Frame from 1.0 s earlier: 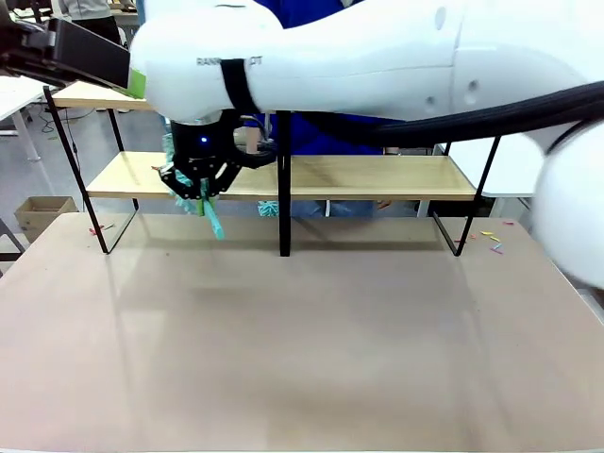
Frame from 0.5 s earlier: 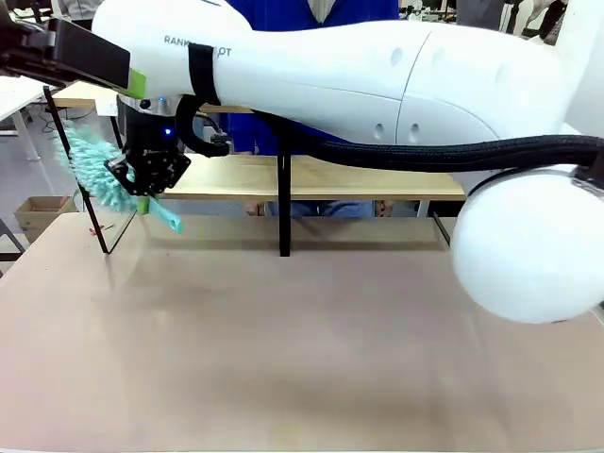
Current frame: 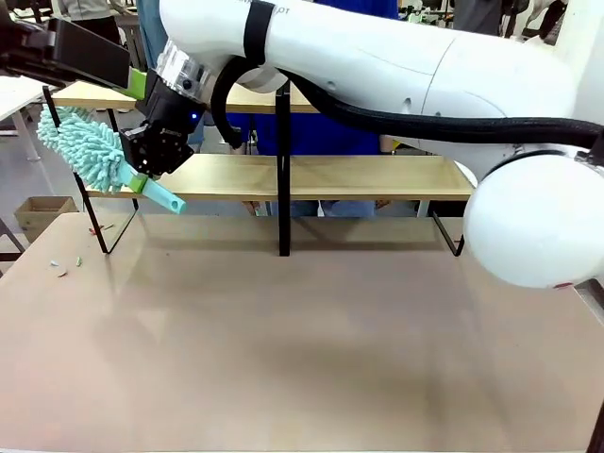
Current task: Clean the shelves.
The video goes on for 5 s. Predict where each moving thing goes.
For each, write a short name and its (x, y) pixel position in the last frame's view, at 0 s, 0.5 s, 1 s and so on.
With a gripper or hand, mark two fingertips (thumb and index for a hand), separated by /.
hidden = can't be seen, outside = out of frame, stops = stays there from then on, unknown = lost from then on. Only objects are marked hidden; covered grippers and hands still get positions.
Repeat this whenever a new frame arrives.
turquoise microfiber duster: (104, 158) (121, 159) (261, 182) (349, 209) (368, 208) hidden hidden hidden hidden hidden (543, 109)
turquoise microfiber duster: hidden (261, 192) hidden (260, 31) (207, 29) (164, 31) (116, 36) (105, 33) (161, 18) (247, 108) hidden
yellow paper scrap: hidden hidden (217, 87) (217, 87) (217, 87) hidden hidden hidden (97, 293) stops
left gripper: (143, 86)/(132, 92) (143, 86)/(132, 92) (143, 86)/(132, 92) (143, 86)/(132, 92) (143, 86)/(132, 92) (143, 86)/(132, 92) (143, 86)/(132, 92) (143, 86)/(132, 92) (143, 86)/(132, 92) (143, 86)/(132, 92) (152, 139)/(106, 147)
right gripper: (135, 190)/(143, 184) (156, 187)/(164, 180) (306, 210)/(312, 202) (416, 248)/(422, 238) (451, 245)/(456, 235) outside outside outside outside outside outside
hand on the left: (258, 205)/(254, 215) (255, 179)/(250, 188) (256, 137)/(250, 147) (233, 22)/(230, 34) (205, 2)/(200, 13) outside outside outside (123, 4)/(120, 21) (204, 97)/(198, 108) (252, 189)/(247, 198)
hand on the right: (378, 197)/(377, 208) (368, 181)/(370, 193) (382, 175)/(384, 186) (390, 173)/(392, 184) (384, 176)/(385, 188) (376, 184)/(373, 196) (371, 188)/(367, 200) (368, 189)/(365, 200) (363, 194)/(359, 205) (362, 195)/(358, 206) (364, 203)/(365, 214)

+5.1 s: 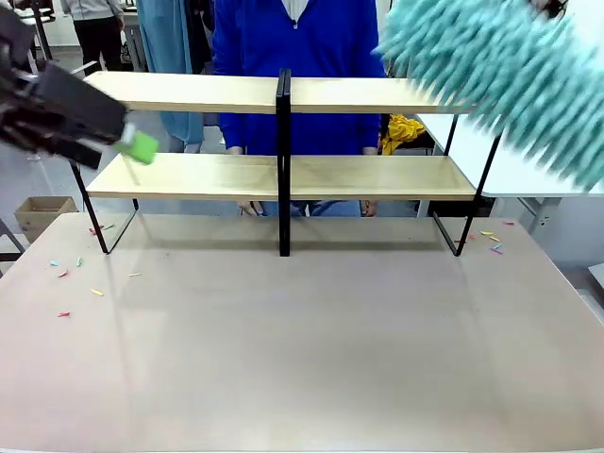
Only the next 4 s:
turquoise microfiber duster: (543, 109) (478, 204) (425, 284) (414, 302) (404, 321) (402, 333) (401, 343) stops
turquoise microfiber duster: hidden hidden (270, 193) (281, 193) (292, 193) (294, 193) stops
left gripper: (155, 152)/(99, 161) (92, 188)/(72, 217) (41, 216)/(51, 261) (40, 210)/(50, 255) (39, 204)/(49, 249) stops
right gripper: outside outside (520, 314)/(519, 303) (504, 318)/(500, 306) (488, 322)/(480, 310) (527, 322)/(505, 307) (579, 321)/(540, 302) (602, 264)/(577, 243) (602, 247)/(566, 232)
hand on the left: (259, 206)/(255, 215) (259, 190)/(254, 199) (261, 177)/(255, 187) (270, 175)/(265, 185) (280, 173)/(275, 183) stops
hand on the right: (364, 205)/(366, 216) (370, 192)/(371, 203) (376, 181)/(377, 192) (380, 179)/(381, 190) (385, 177)/(386, 188) (386, 176)/(387, 188) (386, 176)/(387, 188) (386, 176)/(387, 188) (379, 176)/(380, 187)

